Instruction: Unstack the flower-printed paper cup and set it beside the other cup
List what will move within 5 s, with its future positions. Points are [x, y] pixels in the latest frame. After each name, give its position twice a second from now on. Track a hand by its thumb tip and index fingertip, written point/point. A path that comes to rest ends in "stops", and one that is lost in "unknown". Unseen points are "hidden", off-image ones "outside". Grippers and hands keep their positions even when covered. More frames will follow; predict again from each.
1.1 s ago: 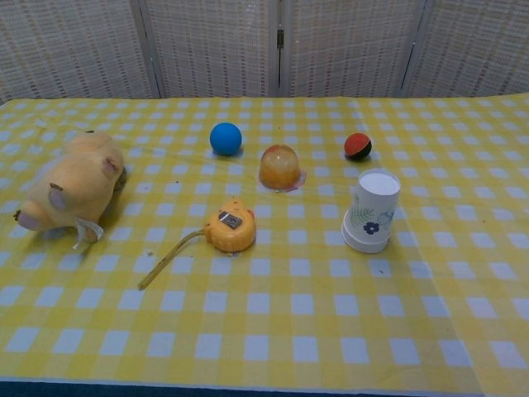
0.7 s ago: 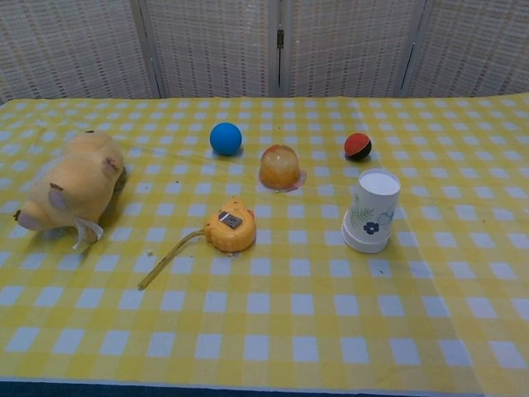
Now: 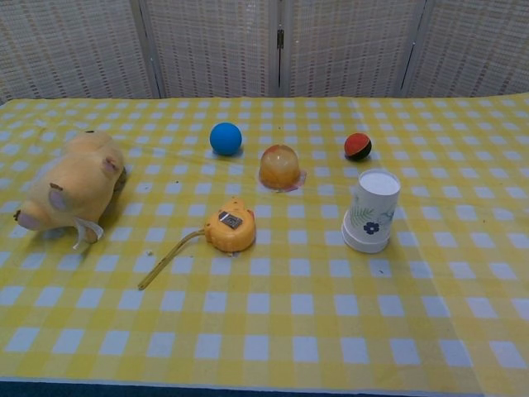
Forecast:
flower-printed paper cup: [373, 208] [373, 208] [373, 208] [373, 208] [373, 208] [373, 208] [373, 198] [396, 145] [443, 142] [451, 181] [429, 214]
robot hand: outside [498, 190]/[465, 134] [421, 200]/[378, 153] [403, 203]/[355, 161] [397, 201]/[355, 169] [391, 198]/[356, 175] [392, 188]/[360, 168] [423, 133]/[387, 110] [474, 132]/[437, 106] [479, 173]/[446, 147] [455, 207]/[424, 182]

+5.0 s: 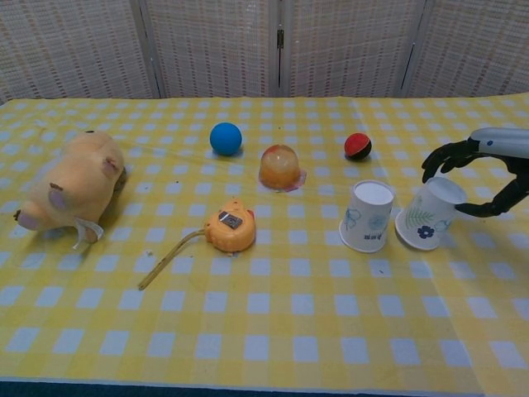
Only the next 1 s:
robot hand: [455, 207]/[424, 182] [452, 208]/[419, 168] [521, 159]/[487, 98]

